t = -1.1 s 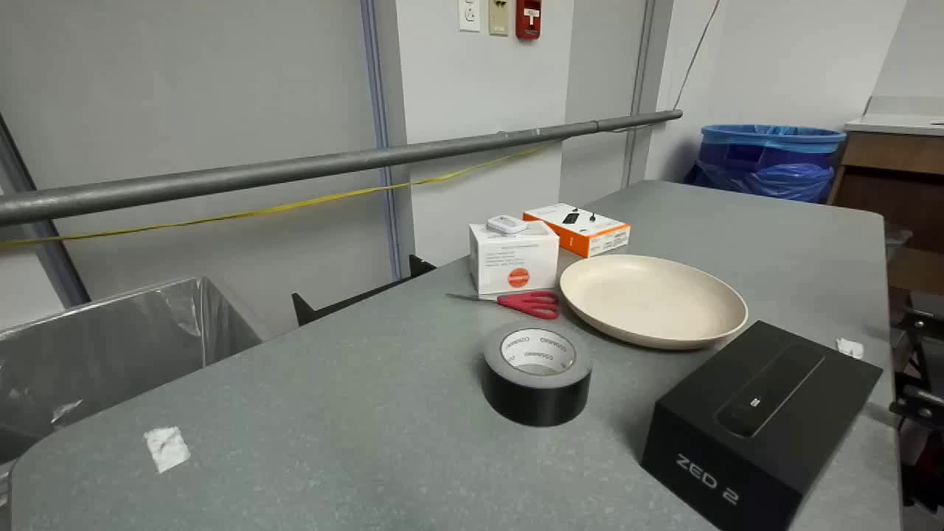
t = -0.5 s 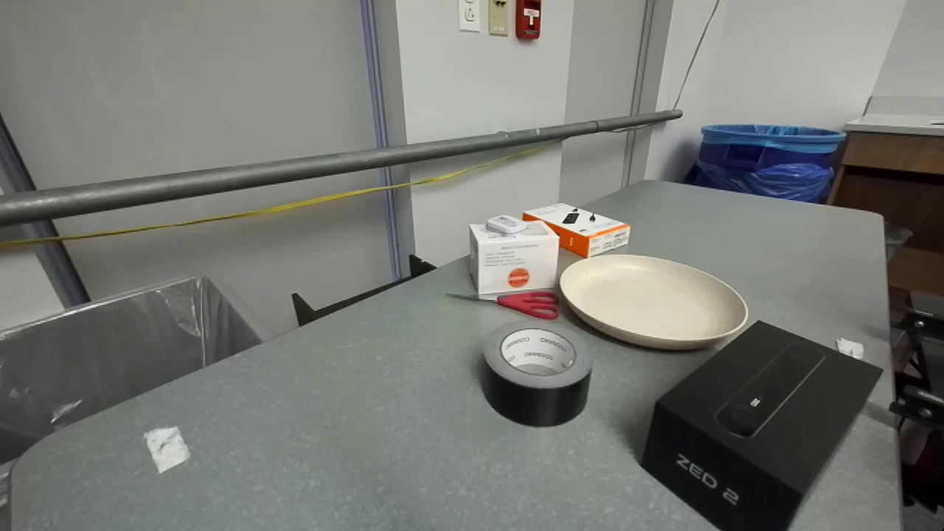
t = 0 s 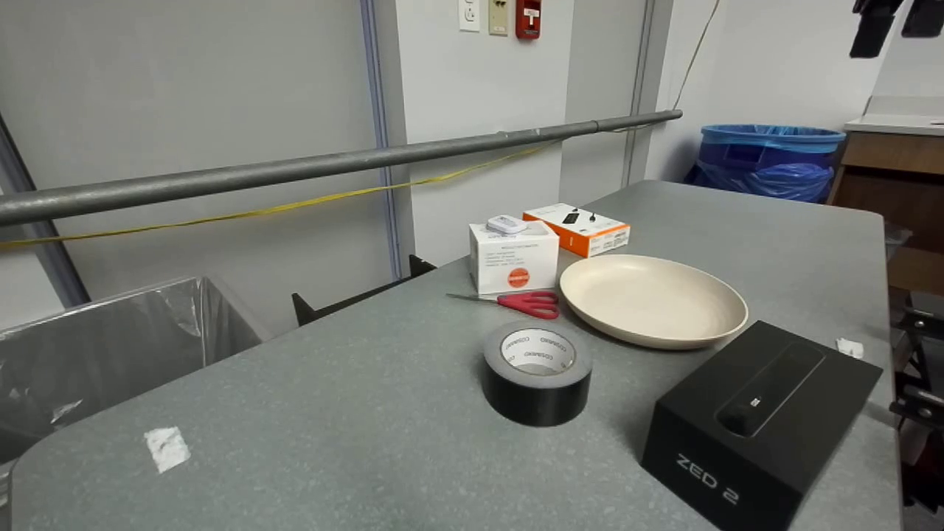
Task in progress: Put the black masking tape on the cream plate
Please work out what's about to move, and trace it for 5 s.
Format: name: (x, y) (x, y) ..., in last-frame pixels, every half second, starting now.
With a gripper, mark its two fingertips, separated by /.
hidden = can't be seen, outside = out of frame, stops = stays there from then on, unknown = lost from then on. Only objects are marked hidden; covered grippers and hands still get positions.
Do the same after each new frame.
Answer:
black tape roll: (537, 373) (537, 373) (537, 373) (537, 373) (537, 373) (537, 373) (537, 373) (537, 373) (537, 373) (536, 331) (534, 274)
black robot gripper: (917, 35)/(864, 56) (916, 76)/(859, 85) (881, 114)/(828, 118) (705, 212)/(694, 192) (602, 264)/(612, 239) (586, 294)/(595, 264) (571, 324)/(579, 288) (556, 344)/(563, 311) (541, 357)/(548, 332) (539, 320)/(545, 302) (542, 265)/(547, 254)

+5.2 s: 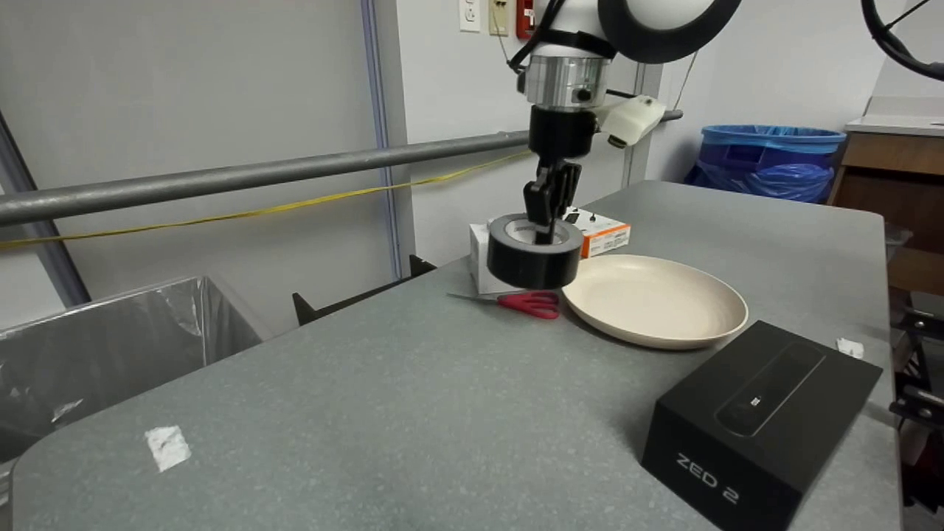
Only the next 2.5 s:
black tape roll: (534, 251) (590, 264) (646, 277) (648, 290) stops
black robot gripper: (543, 243)/(547, 235) (597, 259)/(600, 249) (651, 274)/(652, 264) (650, 286)/(656, 270) (636, 275)/(652, 252) (630, 263)/(649, 239)

